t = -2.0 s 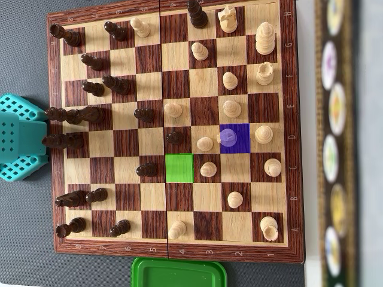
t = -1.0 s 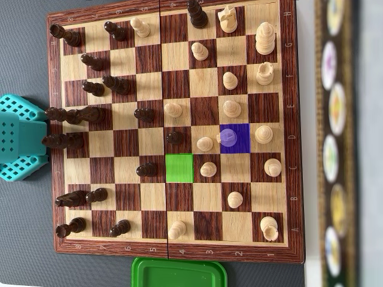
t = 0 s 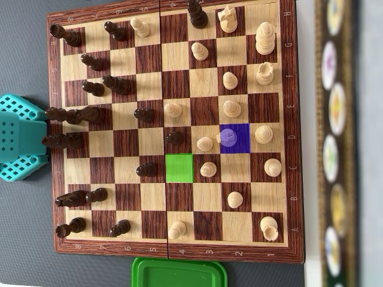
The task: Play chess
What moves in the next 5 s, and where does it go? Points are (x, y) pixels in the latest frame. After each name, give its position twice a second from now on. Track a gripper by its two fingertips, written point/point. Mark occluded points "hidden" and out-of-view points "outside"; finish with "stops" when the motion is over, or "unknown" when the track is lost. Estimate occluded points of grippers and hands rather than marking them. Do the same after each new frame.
turquoise robot gripper: outside outside outside (83, 127)/(78, 95) (142, 132)/(133, 103) (172, 142)/(166, 114) (208, 142)/(203, 115) (218, 148)/(213, 121) (228, 153)/(224, 126) (233, 152)/(228, 126) (235, 155)/(230, 129)

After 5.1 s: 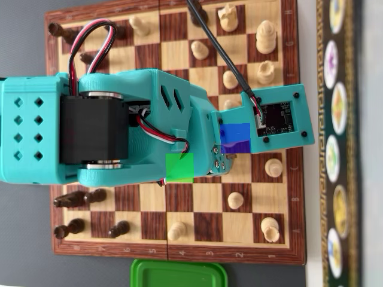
white chess knight: (227, 138) (227, 138) (227, 138) (227, 138) (232, 139) (232, 145) (204, 164) hidden hidden hidden hidden
turquoise robot gripper: (235, 155)/(230, 129) (235, 155)/(230, 129) (232, 151)/(229, 129) (230, 145)/(227, 133) (234, 143)/(232, 134) (234, 148)/(233, 140) (201, 171)/(200, 162) (173, 185)/(173, 176) (161, 187)/(161, 178) (166, 181)/(166, 172) (169, 179)/(169, 169)

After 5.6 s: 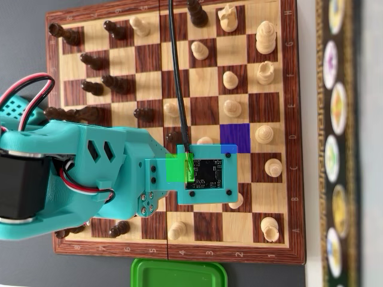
turquoise robot gripper: (172, 177)/(172, 166) (174, 191)/(174, 163) (171, 191)/(171, 161) (153, 193)/(152, 160) (139, 188)/(135, 150) (132, 161)/(127, 122) (122, 151)/(120, 109) outside outside outside outside

